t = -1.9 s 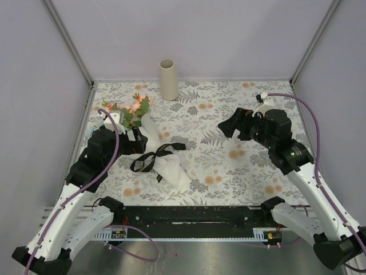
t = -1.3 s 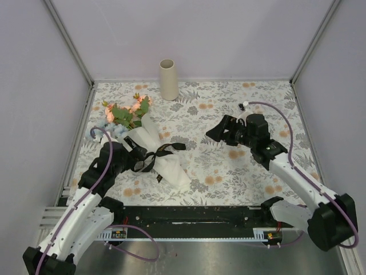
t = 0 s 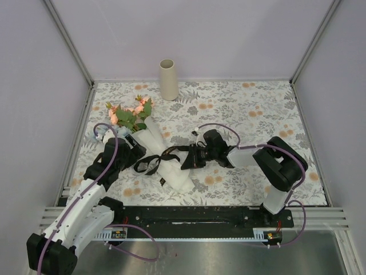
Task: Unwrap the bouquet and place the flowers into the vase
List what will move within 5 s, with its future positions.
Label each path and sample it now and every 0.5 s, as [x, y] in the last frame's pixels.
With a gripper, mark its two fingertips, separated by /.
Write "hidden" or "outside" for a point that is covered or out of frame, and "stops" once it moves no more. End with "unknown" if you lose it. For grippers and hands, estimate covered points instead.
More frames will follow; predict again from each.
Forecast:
white wrapping paper: [161, 155] [164, 159] [164, 159] [164, 159] [163, 159] [162, 161] [161, 162] [160, 161] [160, 161] stops
black ribbon: [160, 160] [162, 163] [160, 164] [159, 165] [158, 166] [157, 168] [157, 169] [158, 167] [164, 162] [172, 159] [171, 159]
robot's left gripper: [131, 158]/[144, 149] [136, 164]/[149, 155] [136, 166]/[148, 156] [126, 161]/[137, 149] [132, 167]/[143, 156] [135, 166]/[146, 155] [140, 165]/[145, 159] [142, 161]/[142, 161] [141, 160]/[141, 160] [140, 162]/[140, 162] [138, 163]/[138, 163]
robot's right gripper: [181, 168]/[182, 168] [183, 169]/[187, 169] [177, 149]/[182, 150] [160, 160]/[167, 163] [156, 170]/[164, 173] [158, 169]/[158, 169] [155, 170]/[155, 170] [156, 164]/[156, 164] [171, 146]/[171, 146] [195, 126]/[195, 126] [201, 107]/[201, 107]

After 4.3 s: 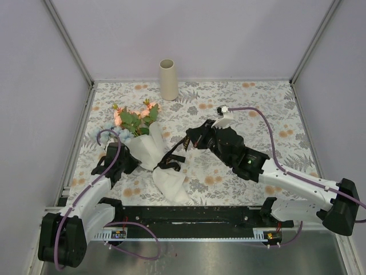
black ribbon: [172, 159] [171, 159] [170, 159] [171, 159] [172, 159] [172, 159] [172, 159] [172, 159] [175, 158] [179, 157] [183, 156]
robot's right gripper: [188, 130]/[188, 130] [203, 110]/[203, 110] [186, 126]/[194, 125] [187, 165]/[193, 163] [180, 170]/[184, 168] [174, 170]/[178, 168] [176, 171]/[182, 167] [172, 174]/[176, 170] [183, 165]/[183, 165] [196, 154]/[196, 154] [212, 138]/[212, 138]

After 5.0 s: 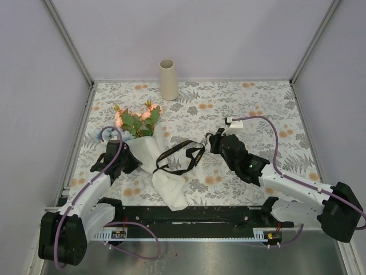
robot's left gripper: [141, 163]/[141, 163] [137, 158]/[143, 154] [153, 161]/[160, 160] [153, 168]/[158, 166] [153, 171]/[157, 169] [156, 171]/[160, 170] [159, 170]/[160, 170] [155, 165]/[155, 165] [159, 163]/[165, 164] [160, 167]/[165, 167] [159, 170]/[164, 170]
robot's right gripper: [211, 137]/[211, 137] [221, 133]/[226, 134] [191, 144]/[197, 143] [171, 162]/[177, 161] [169, 170]/[173, 168] [173, 170]/[174, 170] [175, 170]/[175, 170] [177, 169]/[178, 169] [177, 170]/[178, 170] [167, 164]/[174, 162] [171, 169]/[175, 168]

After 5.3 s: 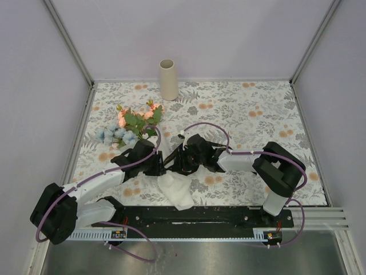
black ribbon: [187, 156] [187, 156] [186, 156] [184, 156] [180, 158] [179, 158] [180, 157] [180, 157] [176, 156] [170, 154] [170, 155]
robot's left gripper: [161, 171]/[166, 172] [163, 170]/[163, 170] [155, 165]/[155, 165] [142, 163]/[142, 163] [145, 163]/[155, 163] [151, 165]/[159, 167] [153, 166]/[160, 167] [156, 163]/[156, 163] [150, 151]/[150, 151] [134, 136]/[134, 136] [150, 145]/[150, 145]
robot's right gripper: [172, 170]/[175, 169] [174, 170]/[177, 169] [176, 168]/[178, 168] [179, 166]/[181, 166] [181, 166]/[183, 165] [181, 163]/[183, 163] [179, 164]/[182, 163] [173, 164]/[176, 164] [169, 170]/[172, 170] [170, 170]/[173, 170] [167, 164]/[174, 162]

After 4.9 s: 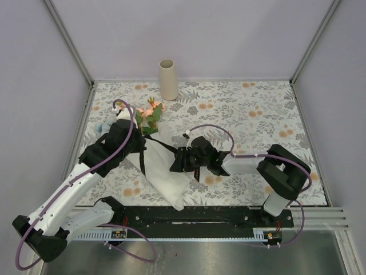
black ribbon: [168, 154] [174, 157] [174, 158] [174, 156] [173, 154] [176, 135] [190, 116] [224, 98] [253, 84] [255, 97] [256, 96]
robot's left gripper: [145, 140]/[145, 140] [159, 152]/[159, 152] [164, 151]/[164, 151] [162, 145]/[162, 145] [145, 144]/[161, 145] [126, 152]/[147, 148] [128, 155]/[149, 153] stops
robot's right gripper: [170, 169]/[175, 169] [164, 154]/[173, 143] [157, 163]/[162, 146] [150, 162]/[152, 154] [152, 152]/[152, 152] [163, 122]/[163, 122] [196, 69]/[196, 69] [255, 2]/[255, 2] [291, 3]/[291, 3] [273, 69]/[277, 71] [258, 89]/[271, 99]

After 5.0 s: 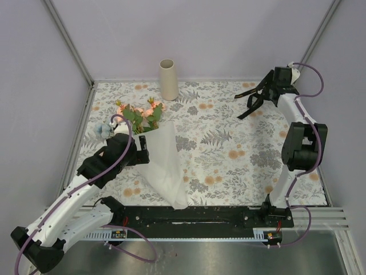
peach and blue flowers: [132, 121] [132, 121] [132, 121] [132, 121] [132, 121] [132, 122] [131, 121] [127, 115] [129, 113] [130, 112] [131, 111]
white wrapping paper: [162, 162] [162, 162] [162, 162] [162, 162] [162, 162] [162, 164] [163, 163] [164, 146] [162, 145] stops
black ribbon: [256, 96] [256, 97] [257, 103] stops
robot's left gripper: [127, 154]/[148, 153] [128, 155]/[148, 154] [129, 156]/[149, 154] [133, 161]/[153, 157] [134, 166]/[152, 158] [132, 170]/[149, 160] [131, 168]/[146, 159] [128, 155]/[141, 145] [131, 147]/[144, 138] [121, 134]/[140, 126] [120, 146]/[139, 141]
robot's right gripper: [260, 88]/[273, 98] [255, 99]/[268, 111] [248, 111]/[260, 124] [206, 130]/[215, 136] [181, 151]/[189, 153] [171, 152]/[179, 153] [174, 149]/[174, 149] [171, 131]/[171, 131] [174, 130]/[175, 130] [172, 127]/[177, 128] [167, 142]/[173, 143]

